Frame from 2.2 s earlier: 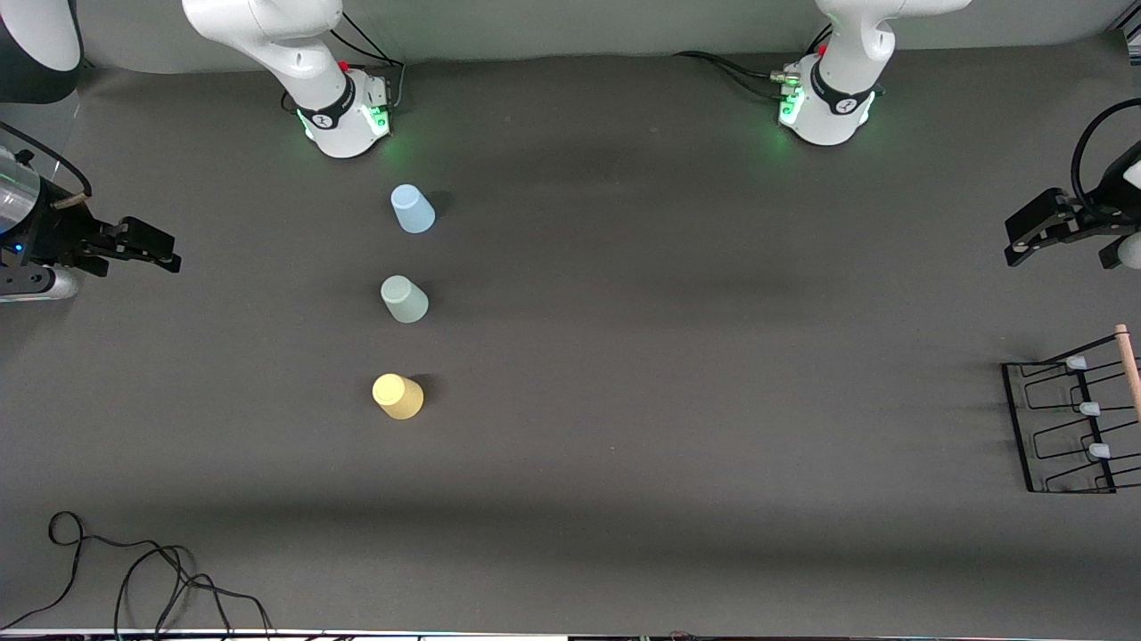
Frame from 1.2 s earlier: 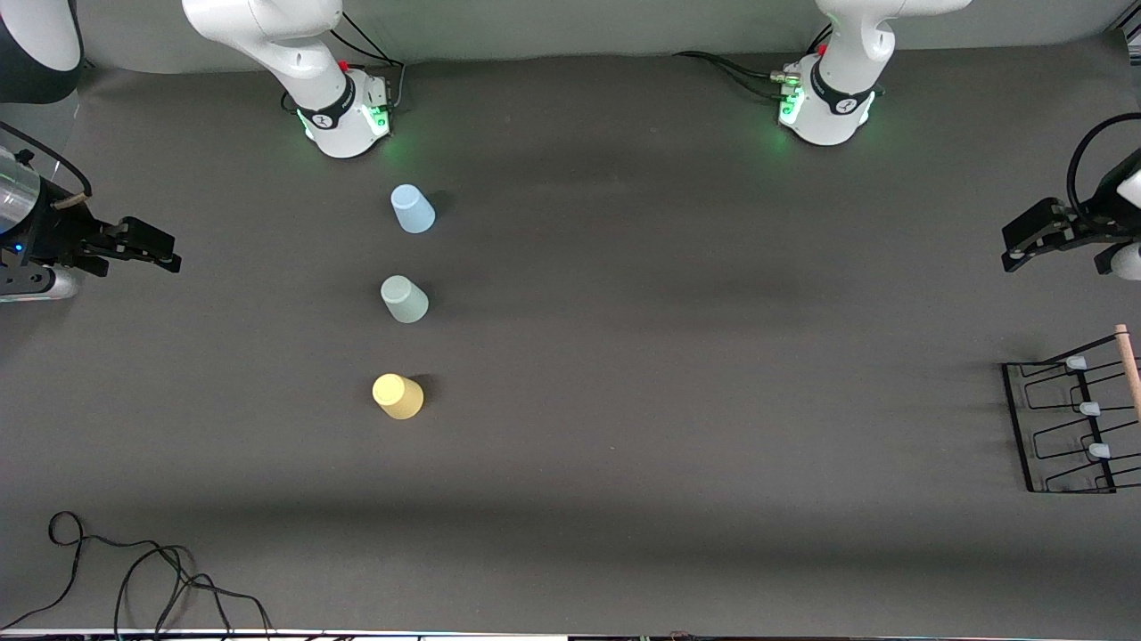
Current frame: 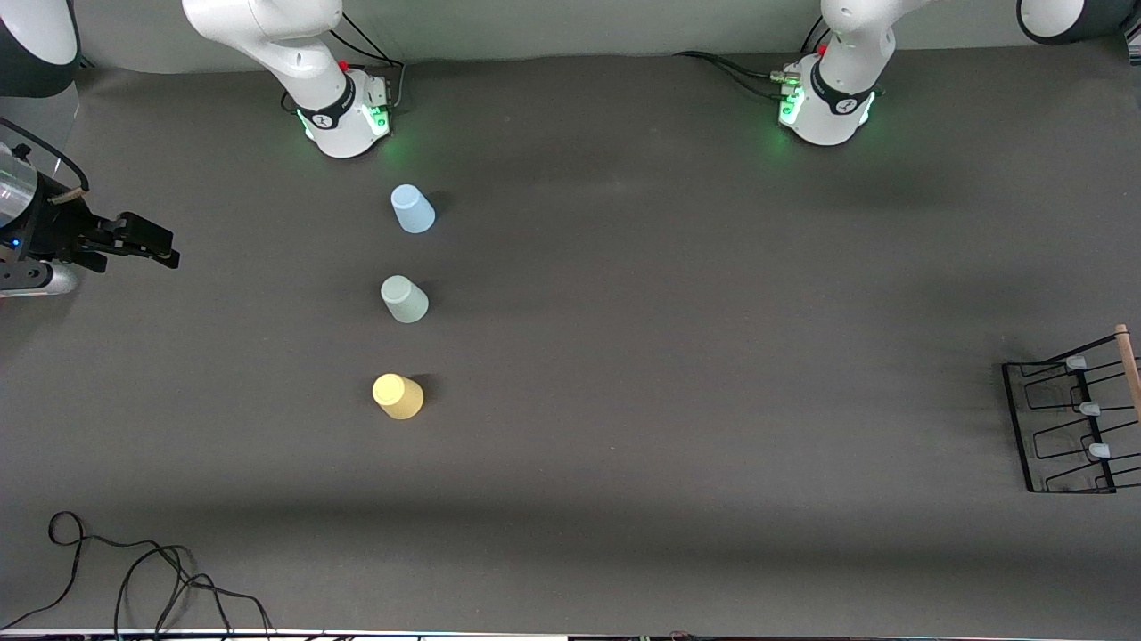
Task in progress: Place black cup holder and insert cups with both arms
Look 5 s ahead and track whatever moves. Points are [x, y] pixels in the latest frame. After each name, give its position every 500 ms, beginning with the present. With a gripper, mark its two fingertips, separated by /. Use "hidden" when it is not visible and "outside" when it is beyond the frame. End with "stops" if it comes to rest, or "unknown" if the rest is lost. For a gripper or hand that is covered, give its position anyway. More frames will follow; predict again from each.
black wire cup holder with wooden handle: [1089, 420] [1090, 420] [1093, 420] [1068, 421] [947, 401] [781, 366] [649, 334] [601, 311] [589, 304] stops
robot's left gripper: outside [1131, 400]/outside [1124, 397]/outside [1105, 407]/[1116, 409] [978, 380]/[989, 381] [774, 332]/[785, 333] [636, 306]/[645, 306] [599, 293]/[607, 293] [582, 279]/[591, 279] [581, 289]/[610, 289] [687, 322]/[749, 324]
robot's right gripper: [107, 266]/[174, 262] [107, 266]/[174, 262] [107, 266]/[174, 262] [107, 266]/[174, 262] [108, 265]/[174, 262] [108, 265]/[174, 262] [108, 265]/[174, 262] [108, 265]/[175, 262] [107, 264]/[174, 261] [127, 264]/[189, 260] [224, 259]/[283, 262]

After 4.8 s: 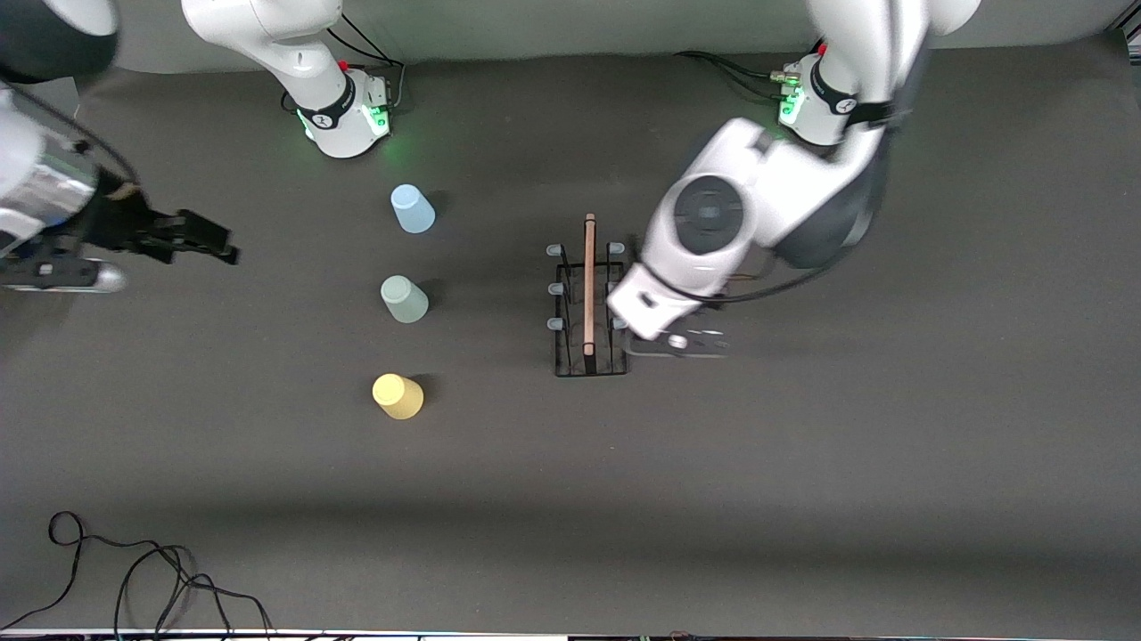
pale green cup: [405, 299] [405, 299] [405, 299] [405, 299] [405, 299] [405, 300] [405, 300] [400, 291] [412, 271] [485, 254] [542, 252]
robot's left gripper: [634, 308]/[690, 309] [770, 349]/[836, 350] [856, 349]/[928, 352] [889, 328]/[961, 328] [916, 332]/[990, 333] [927, 337]/[999, 336] [913, 330]/[988, 332] [941, 336]/[1017, 335] [952, 333]/[1028, 330] [1002, 300]/[1085, 303] [999, 294]/[1081, 299]
robot's right gripper: [175, 258]/[234, 259] [270, 269]/[324, 273] [310, 267]/[359, 271] [340, 275]/[386, 281] [371, 282]/[414, 290] [375, 288]/[417, 297] [385, 297]/[415, 304] [382, 292]/[412, 298] [379, 263]/[410, 272] [467, 242]/[499, 255] [528, 239]/[558, 254]

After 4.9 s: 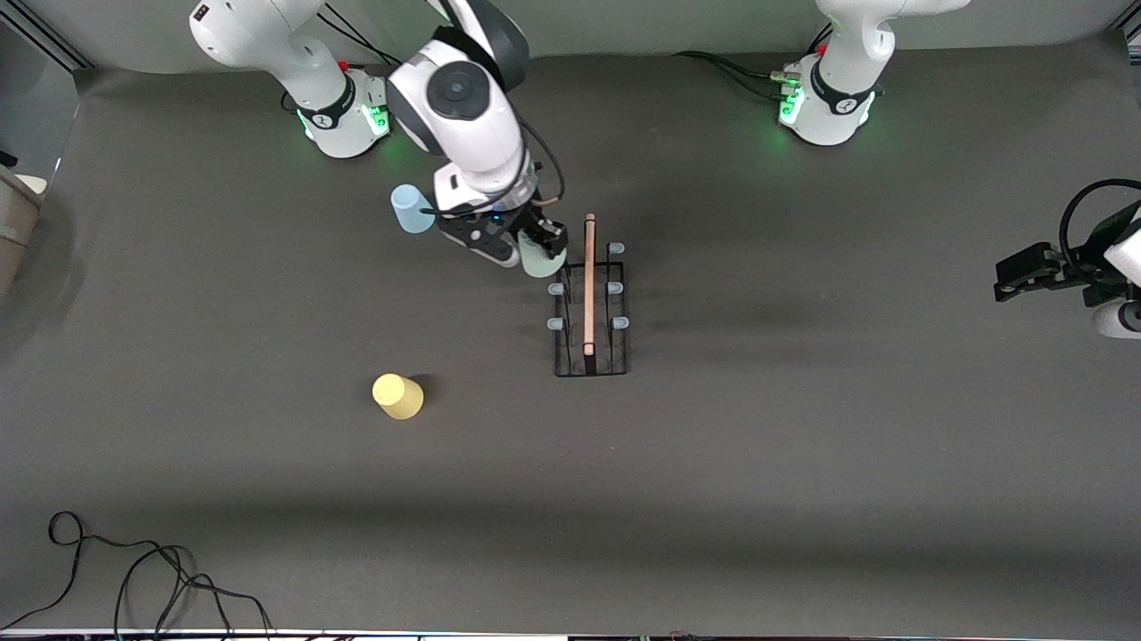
pale green cup: [540, 251] [548, 255] [557, 259] stops
robot's left gripper: [1001, 294]/[1083, 298] [996, 305]/[1079, 311] [987, 315]/[1071, 322] [986, 323]/[1070, 330] [990, 329]/[1074, 337] [996, 331]/[1080, 338] [992, 331]/[1075, 338] [988, 334]/[1069, 341] [977, 328]/[1056, 334] stops
robot's right gripper: [521, 239]/[552, 254] [534, 240]/[565, 255] [540, 245]/[570, 260] [534, 243]/[578, 264] [452, 253]/[504, 272] [341, 312]/[395, 323] [338, 358]/[386, 369] [358, 380]/[403, 389] [357, 389]/[402, 399] [366, 389]/[409, 400] [379, 395]/[410, 402]

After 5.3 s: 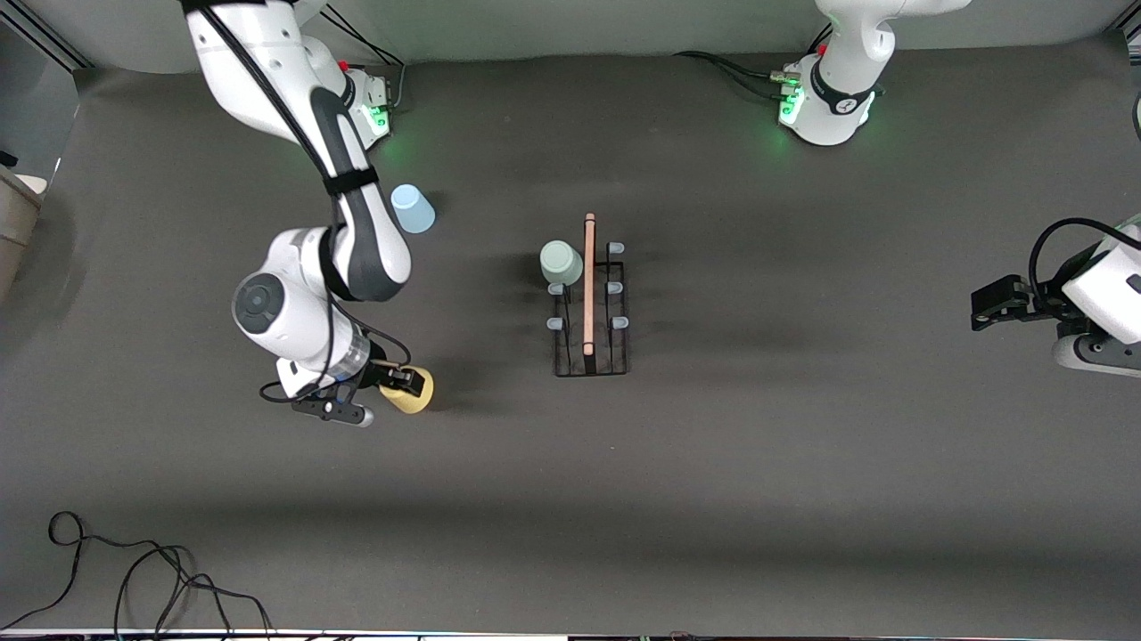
yellow cup: [405, 388] [468, 353] [522, 328] [538, 322] [546, 328] [551, 329] stops
robot's right gripper: [386, 384]/[417, 391] [445, 351]/[476, 361] [501, 319]/[534, 332] [517, 314]/[548, 327] [526, 320]/[558, 334] [521, 318]/[564, 336] [475, 314]/[523, 335] [325, 286]/[381, 300] [162, 257]/[224, 263] stops

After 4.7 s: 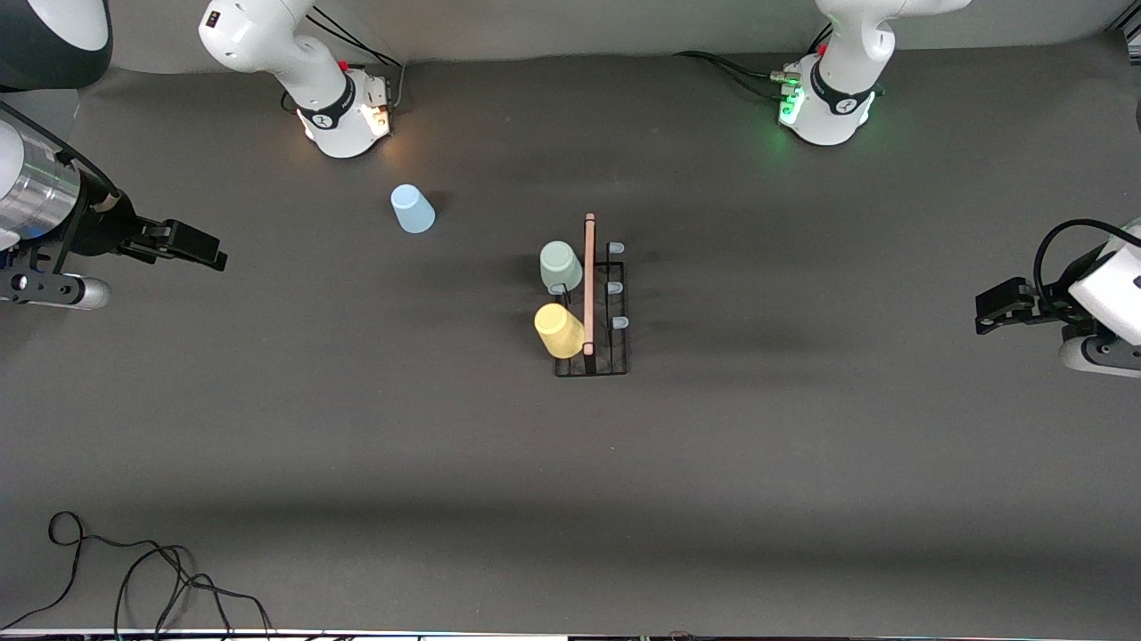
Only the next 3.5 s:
robot's right gripper: [158, 256]/[221, 263] [160, 259]/[224, 266] [158, 270]/[219, 277] [146, 267]/[206, 271] [142, 265]/[203, 269] [120, 270]/[182, 271] [121, 263]/[189, 262] [124, 267]/[191, 266]

